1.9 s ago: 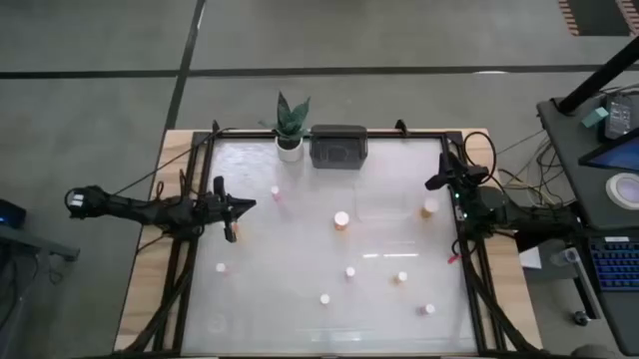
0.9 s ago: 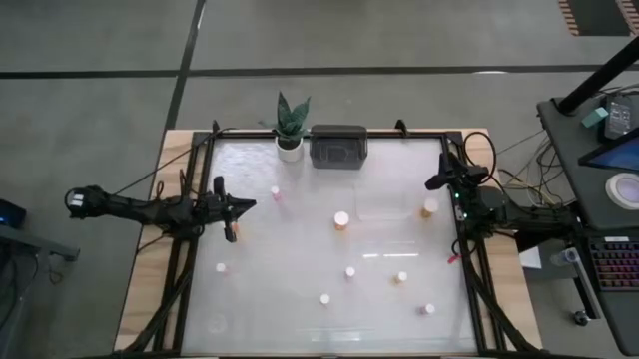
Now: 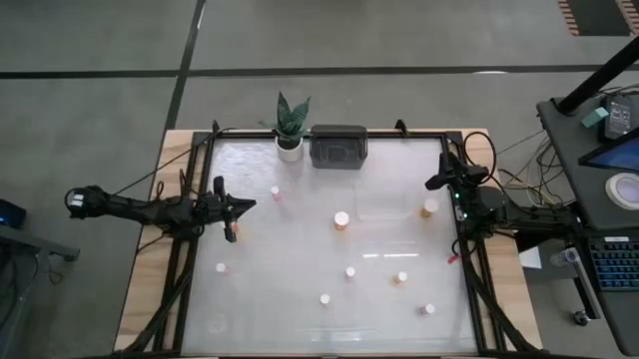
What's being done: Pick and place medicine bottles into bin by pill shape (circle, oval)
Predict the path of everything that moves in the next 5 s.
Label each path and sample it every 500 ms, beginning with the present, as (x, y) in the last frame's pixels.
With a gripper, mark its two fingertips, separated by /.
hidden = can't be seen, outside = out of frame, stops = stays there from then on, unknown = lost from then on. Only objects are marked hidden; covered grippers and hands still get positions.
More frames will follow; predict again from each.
robot's left gripper: (257, 204)/(257, 204) (257, 204)/(257, 204) (257, 204)/(257, 204) (257, 204)/(257, 204) (246, 189)/(246, 189) (237, 181)/(237, 181) (235, 180)/(235, 180) (232, 177)/(232, 177) (243, 180)/(243, 180) (275, 186)/(275, 186) (312, 200)/(312, 200)
robot's right gripper: (438, 156)/(446, 154) (438, 156)/(446, 154) (438, 156)/(446, 154) (434, 157)/(441, 156) (417, 166)/(422, 161) (417, 163)/(423, 157) (415, 167)/(418, 161) (400, 164)/(405, 156) (387, 167)/(392, 158) (388, 182)/(392, 173) (389, 178)/(393, 168)

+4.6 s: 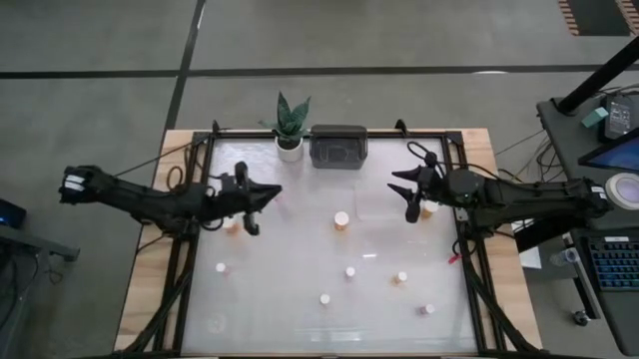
orange pill bottle with white cap: (341, 221) (341, 221) (341, 221) (341, 221) (341, 221) (341, 221) (341, 221) (341, 221) (341, 221) (343, 211) (345, 182)
robot's left gripper: (283, 187)/(283, 187) (318, 202)/(318, 202) (342, 211)/(342, 211) (349, 219)/(349, 219) (344, 217)/(345, 224) (342, 211)/(343, 230) (343, 208)/(345, 226) (341, 211)/(343, 229) (342, 212)/(343, 226) (344, 211)/(345, 223) (345, 170)/(349, 183)

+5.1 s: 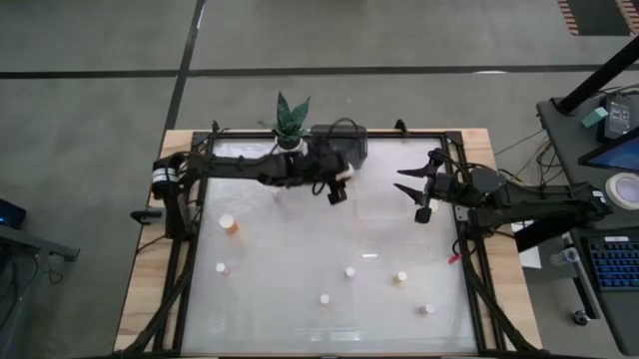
orange pill bottle with white cap: (345, 172) (340, 150) (336, 137) (349, 139) (354, 135) (351, 132) hidden hidden hidden hidden hidden
robot's left gripper: (344, 161)/(349, 174) (337, 139)/(343, 150) (330, 127)/(339, 136) (343, 132)/(351, 142) (351, 124)/(358, 135) (342, 123)/(350, 132) (339, 131)/(347, 139) (338, 133)/(345, 141) (335, 136)/(344, 145) (336, 133)/(345, 142) (349, 146)/(356, 161)

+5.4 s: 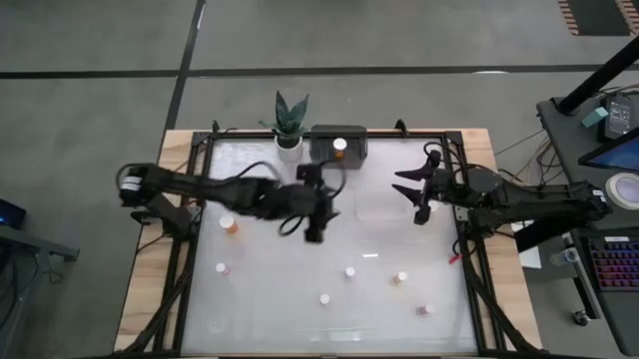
robot's left gripper: (338, 193)/(339, 211) (312, 207)/(312, 225) (290, 201)/(291, 219) stops
robot's right gripper: (391, 185)/(394, 174) (371, 190)/(373, 180) (364, 210)/(366, 200) (368, 258)/(370, 248) (363, 278)/(365, 268) (352, 279)/(353, 262) (350, 280)/(350, 264) (349, 279)/(350, 266) (348, 277)/(348, 269) (351, 267)/(351, 259) (362, 216)/(365, 209)

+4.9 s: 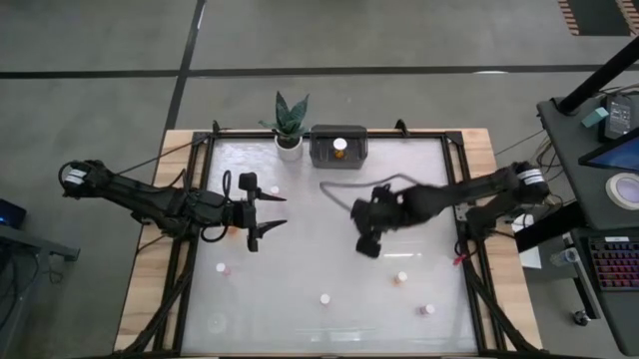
robot's right gripper: (359, 227)/(362, 219) (369, 193)/(372, 187) (372, 189)/(376, 183) (370, 190)/(374, 185) (369, 191)/(374, 183) (369, 186)/(375, 178) (364, 192)/(370, 183) (351, 206)/(355, 195) (342, 219)/(345, 207) (338, 258)/(338, 245) (343, 269)/(342, 256)

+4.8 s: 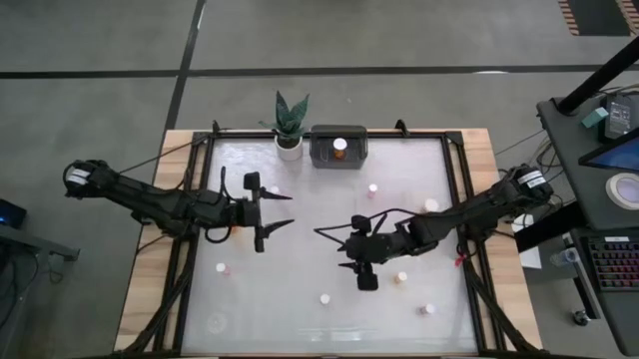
small pink bottle with white cap: (324, 301) (324, 301) (324, 301) (324, 301) (324, 301) (324, 301) hidden hidden hidden (357, 215) (387, 188)
robot's left gripper: (293, 199)/(294, 218) (298, 201)/(300, 221) (298, 205)/(300, 224) (297, 217)/(297, 237) (297, 218)/(297, 238) (297, 217)/(297, 237) (297, 217)/(297, 237) (297, 215)/(297, 235) (295, 209)/(297, 229) (294, 203)/(297, 223) (294, 203)/(297, 223)
robot's right gripper: (339, 265)/(339, 252) (348, 277)/(346, 264) (333, 292)/(331, 279) (325, 307)/(322, 288) (325, 307)/(322, 290) (324, 306)/(322, 291) (324, 303)/(323, 294) (326, 288)/(326, 279) (335, 254)/(336, 245) (353, 214)/(356, 207) (387, 189)/(393, 184)

